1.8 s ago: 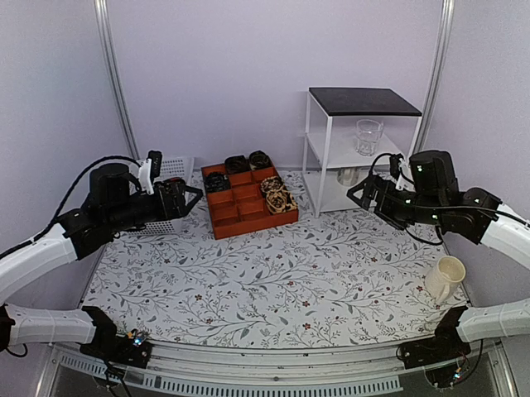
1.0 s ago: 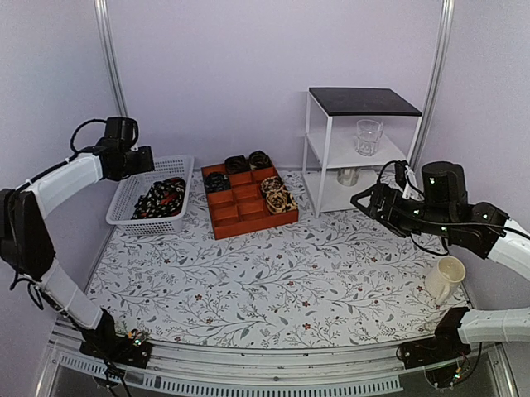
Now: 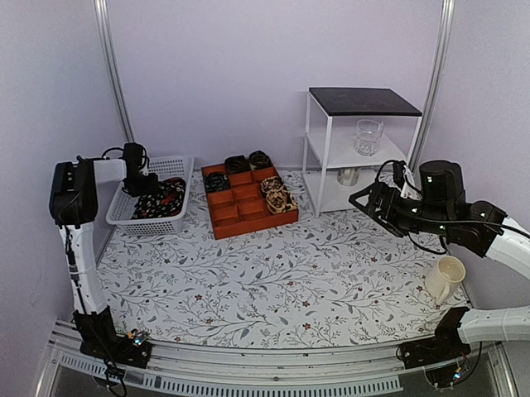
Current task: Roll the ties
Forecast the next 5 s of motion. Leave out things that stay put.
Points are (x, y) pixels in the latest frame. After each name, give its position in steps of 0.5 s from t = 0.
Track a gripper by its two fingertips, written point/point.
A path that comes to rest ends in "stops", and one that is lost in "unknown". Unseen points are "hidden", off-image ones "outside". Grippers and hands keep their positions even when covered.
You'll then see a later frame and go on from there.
black floral tie: (158, 201) (152, 192) (146, 183) (152, 164) (175, 161) (199, 200) (208, 211) (215, 207) (259, 236) (302, 270) (314, 276)
robot's left gripper: (143, 192)/(157, 190) (151, 192)/(151, 192) (145, 168)/(146, 168) (142, 125)/(143, 125) (155, 102)/(156, 102) (191, 169)/(191, 169) (197, 164)/(197, 164) (198, 164)/(198, 164) (228, 209)/(228, 209) (255, 246)/(261, 244) (229, 258)/(238, 258)
robot's right gripper: (350, 199)/(372, 215) (352, 198)/(373, 215) (358, 196)/(379, 213) (361, 200)/(381, 216) (344, 195)/(359, 206) (285, 205)/(305, 204) (202, 222)/(240, 203) (253, 224)/(264, 220) (311, 237)/(312, 237) (331, 265)/(332, 265) (365, 246)/(366, 246)

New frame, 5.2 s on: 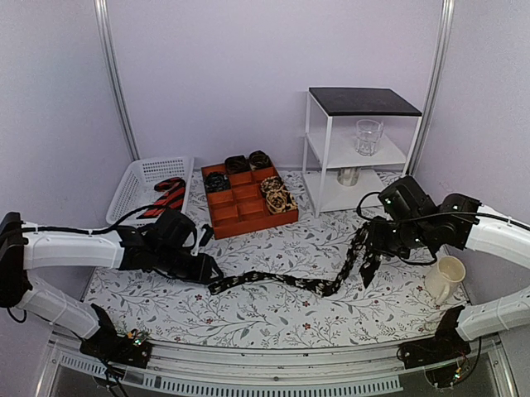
black floral tie: (312, 271) (313, 271) (313, 271) (311, 275) (302, 275) (301, 277) (310, 263) (315, 261) (313, 261) (313, 261) (318, 262)
robot's left gripper: (212, 277)/(223, 278) (206, 279)/(223, 285) (210, 290)/(220, 295) (208, 296)/(209, 296) (190, 300)/(190, 300) (192, 304)/(192, 304) (187, 299)/(187, 299) (184, 294)/(189, 295) (180, 280)/(193, 281) (197, 249)/(208, 248) (203, 251)/(213, 249)
robot's right gripper: (368, 243)/(369, 243) (368, 240)/(369, 240) (371, 240)/(372, 241) (394, 247)/(395, 248) (408, 256)/(409, 257) (398, 259)/(405, 263) (392, 244)/(409, 249) (399, 237)/(420, 241) (407, 233)/(416, 236) (401, 229)/(401, 229) (409, 243)/(409, 243)

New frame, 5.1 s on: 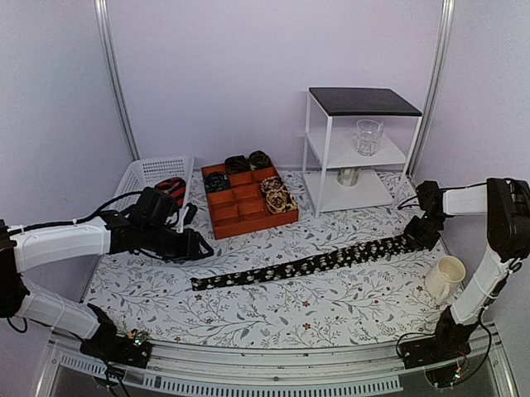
robot's left gripper: (203, 255)/(213, 253) (202, 269)/(202, 269) (198, 278)/(198, 278) (196, 280)/(197, 280) (201, 279)/(201, 279) (198, 286)/(199, 286) (181, 274)/(182, 274) (186, 283)/(186, 283) (187, 282)/(189, 282) (191, 281)/(193, 280) (201, 280)/(201, 280)
robot's right gripper: (414, 245)/(414, 245) (413, 241)/(413, 241) (367, 226)/(367, 226) (295, 236)/(295, 236) (244, 256)/(244, 256) (223, 269)/(223, 269) (227, 276)/(227, 276) (225, 272)/(225, 272) (212, 273)/(212, 273) (215, 279)/(215, 279) (213, 278)/(214, 278)

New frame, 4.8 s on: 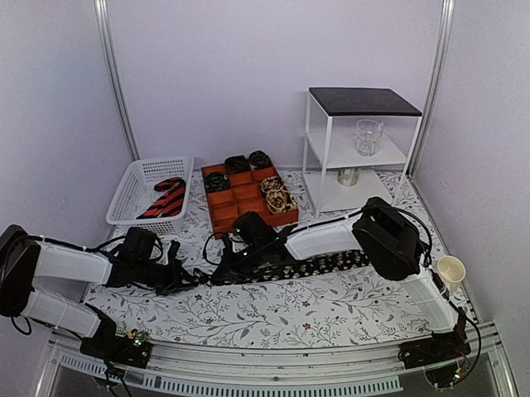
robot's left gripper: (197, 283)/(197, 283) (205, 280)/(205, 280) (211, 274)/(211, 273) (212, 275)/(213, 274) (218, 278)/(219, 277) (219, 277)/(220, 276) (221, 277)/(222, 277) stops
robot's right gripper: (214, 279)/(214, 279) (223, 277)/(223, 277) (230, 267)/(230, 267) (225, 264)/(233, 267) (223, 262)/(233, 267) (227, 263)/(239, 269) (228, 258)/(241, 264) (227, 261)/(237, 265) (233, 272)/(239, 274) (237, 273)/(238, 273) (241, 272)/(241, 272)

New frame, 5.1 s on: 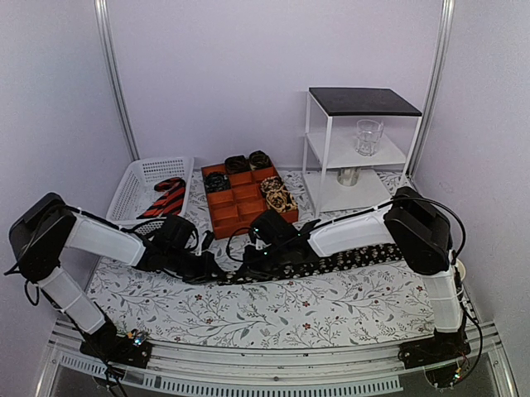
robot's left gripper: (224, 278)/(225, 277) (218, 275)/(220, 275) (214, 279)/(215, 279) (221, 280)/(221, 280) (225, 279)/(225, 279) (227, 277)/(227, 276) (231, 274)/(231, 274) (231, 275)/(232, 275) (235, 274)/(235, 274) (236, 273)/(236, 273) (240, 272)/(240, 272)
robot's right gripper: (241, 272)/(242, 272) (242, 273)/(244, 273) (242, 272)/(245, 273) (242, 272)/(245, 273) (243, 272)/(246, 273) (243, 271)/(248, 272) stops

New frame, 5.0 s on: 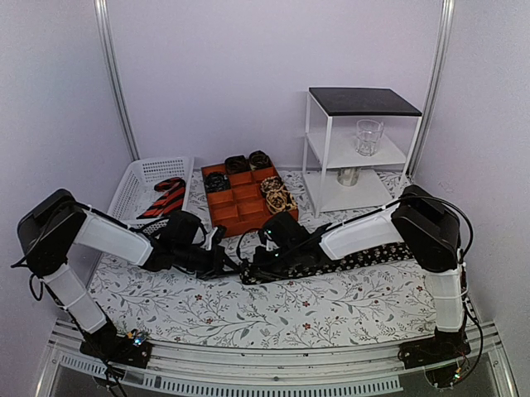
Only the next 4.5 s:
robot's left gripper: (240, 271)/(240, 271) (245, 271)/(245, 271) (249, 270)/(249, 270) (253, 269)/(253, 269) (261, 267)/(261, 267) (266, 272)/(266, 272) (266, 273)/(266, 273) (255, 266)/(256, 266) (251, 278)/(251, 278) (251, 281)/(251, 281)
robot's right gripper: (249, 272)/(250, 272) (255, 271)/(256, 272) (258, 270)/(260, 271) (266, 269)/(266, 269) (277, 256)/(285, 259) (273, 257)/(282, 261) (274, 266)/(278, 268) (261, 272)/(265, 273) stops

